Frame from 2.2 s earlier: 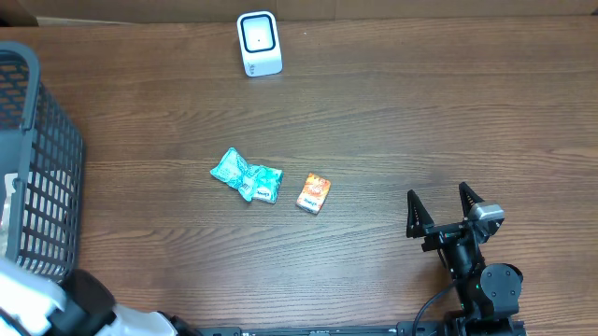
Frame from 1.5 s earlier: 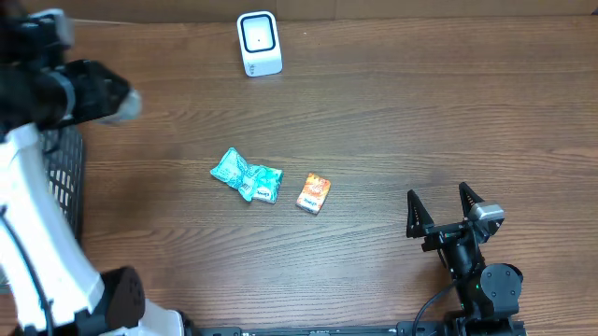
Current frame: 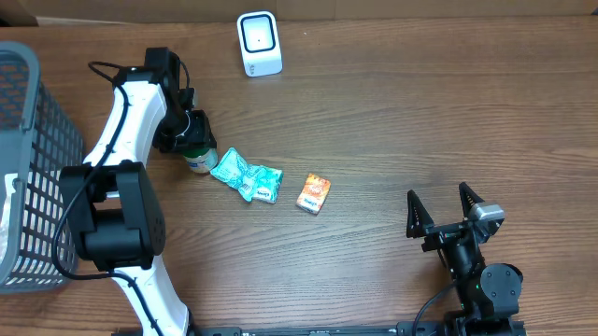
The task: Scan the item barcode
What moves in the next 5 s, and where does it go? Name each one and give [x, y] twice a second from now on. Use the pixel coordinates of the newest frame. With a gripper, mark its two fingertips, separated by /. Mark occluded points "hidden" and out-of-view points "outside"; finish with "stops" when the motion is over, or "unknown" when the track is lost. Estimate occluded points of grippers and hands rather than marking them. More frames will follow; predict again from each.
beige and brown snack pouch: [34, 213] [34, 213] [34, 213] [34, 213] [34, 213] [34, 213] [34, 213] [32, 213] [30, 212] [28, 210] [22, 193]
robot's left gripper: [186, 150]/[207, 147] [182, 157]/[213, 152] [164, 133]/[209, 126] [92, 109]/[152, 95] outside outside outside/[15, 217] [1, 266]/[39, 227] [7, 267]/[45, 231] [18, 257]/[33, 243] [4, 245]/[18, 231]

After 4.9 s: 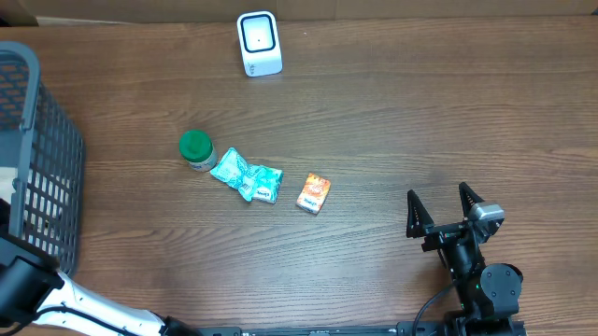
beige and brown snack pouch: [26, 207] [4, 138] [122, 119] [240, 101] [328, 110] [352, 137] [368, 157] [373, 167] stops
robot's left gripper: [15, 252]/[28, 238] outside outside [183, 75]/[199, 74] [303, 128]/[317, 132] [322, 147]/[336, 151] [336, 153]/[352, 159] [324, 146]/[353, 156] [259, 80]/[316, 100] [130, 78]/[202, 81] [167, 74]/[229, 78]

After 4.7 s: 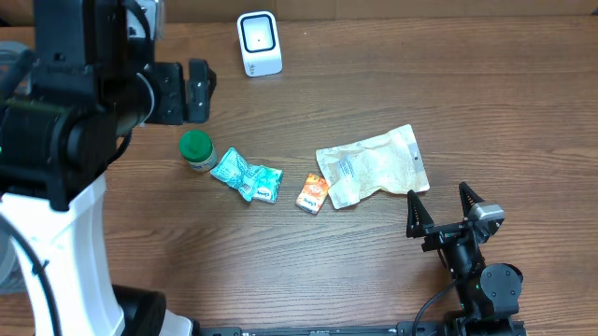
beige and brown snack pouch: [373, 167] [373, 167] [373, 167] [373, 167] [373, 167] [373, 167] [373, 167] [368, 159] [364, 154] [378, 140] [387, 151]
orange tissue pack: [313, 193] [313, 193] [313, 193] [313, 193] [313, 193] [313, 193] [313, 193] [313, 192] [312, 194] [307, 201] [306, 203]
robot's left gripper: [136, 76]/[205, 79] [186, 74]/[244, 79] [240, 79]/[292, 92] [258, 76]/[305, 90] [273, 68]/[320, 85] [274, 70]/[320, 87] [275, 72]/[320, 89] [275, 73]/[320, 90] [275, 73]/[320, 90] [258, 67]/[305, 84] [217, 63]/[266, 68]
robot's right gripper: [414, 194]/[460, 186] [414, 194]/[460, 187] [414, 194]/[460, 186] [401, 200]/[439, 189] [367, 179]/[395, 178] [365, 182]/[376, 194] [355, 182]/[373, 203] [344, 165]/[361, 189] [348, 176]/[348, 177] [370, 174]/[371, 175] [420, 189]/[420, 189]

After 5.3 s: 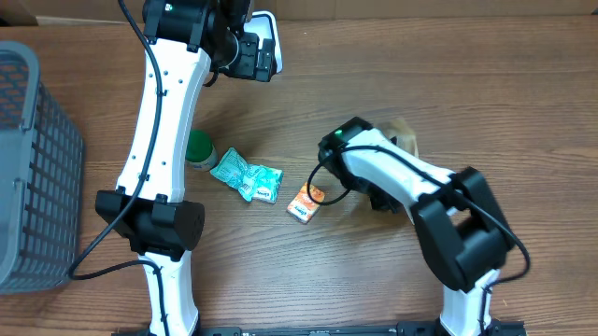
beige and brown snack pouch: [391, 161] [376, 179] [382, 186] [383, 187] [391, 178] [409, 143] [414, 106] [414, 106] [391, 108] [365, 123] [352, 148]
orange tissue pack: [306, 203] [306, 203] [306, 203] [306, 203] [306, 203] [306, 203] [306, 203] [306, 203] [306, 203] [305, 208] [303, 217]
robot's left gripper: [218, 64]/[267, 69] [218, 64]/[267, 69] [226, 66]/[270, 70] [266, 82]/[306, 88] [261, 80]/[302, 86] [261, 80]/[302, 86] [260, 80]/[302, 86] [260, 81]/[302, 88] [255, 79]/[299, 88] [252, 78]/[297, 88] [267, 88]/[285, 90]
robot's right gripper: [422, 195]/[422, 195] [366, 223]/[381, 215] [351, 180]/[371, 177] [368, 180]/[384, 183] [372, 224]/[386, 226] [411, 162]/[436, 170] [398, 115]/[424, 120] [418, 91]/[439, 111] [395, 92]/[415, 106] [344, 139]/[370, 135] [344, 138]/[377, 138]

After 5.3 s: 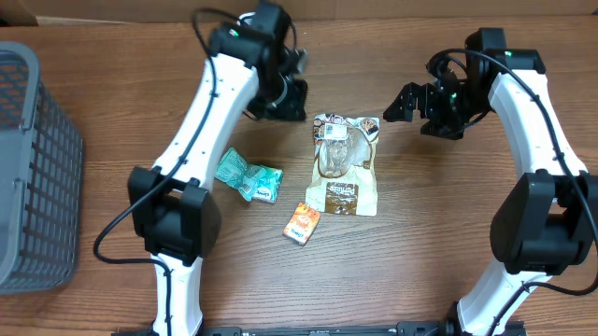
beige and brown snack pouch: [344, 164] [344, 164] [343, 165] [340, 166] [340, 165] [342, 162] [344, 160] [349, 143] [355, 123] [368, 109] [368, 87]
robot's left gripper: [301, 121]/[301, 121] [326, 133]/[327, 133] [324, 155]/[324, 155] [325, 157]/[325, 157] [326, 159]/[326, 159] [301, 117]/[301, 117] [158, 66]/[164, 65] [85, 89]/[141, 73] stops
robot's right gripper: [387, 120]/[420, 131] [382, 144]/[406, 154] [377, 155]/[399, 165] [350, 168]/[368, 174] [342, 168]/[344, 168] [348, 164]/[348, 164] [349, 163]/[349, 163] [351, 147]/[351, 147] [357, 134]/[357, 134] [369, 124]/[369, 124] [366, 103]/[366, 103]

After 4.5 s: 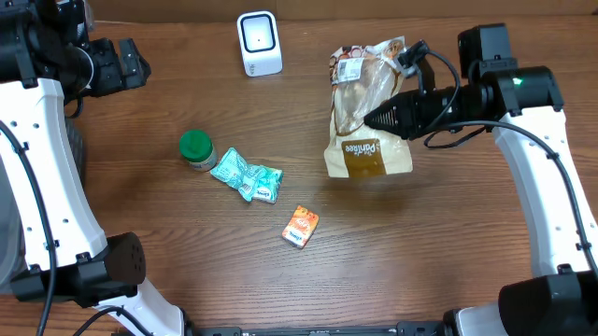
beige and brown snack pouch: [368, 109] [368, 87] hidden [313, 21] [286, 34] [281, 37] [279, 39] [387, 56] [496, 74] [495, 121] [485, 146]
robot's right gripper: [369, 124]/[369, 124] [366, 103]/[366, 103] [356, 34]/[356, 34] [316, 15]/[316, 15] [295, 40]/[295, 40] [293, 42]/[293, 42] [293, 45]/[293, 44] [359, 5]/[359, 5] [488, 84]/[488, 84] [493, 125]/[493, 125] [489, 139]/[499, 149]

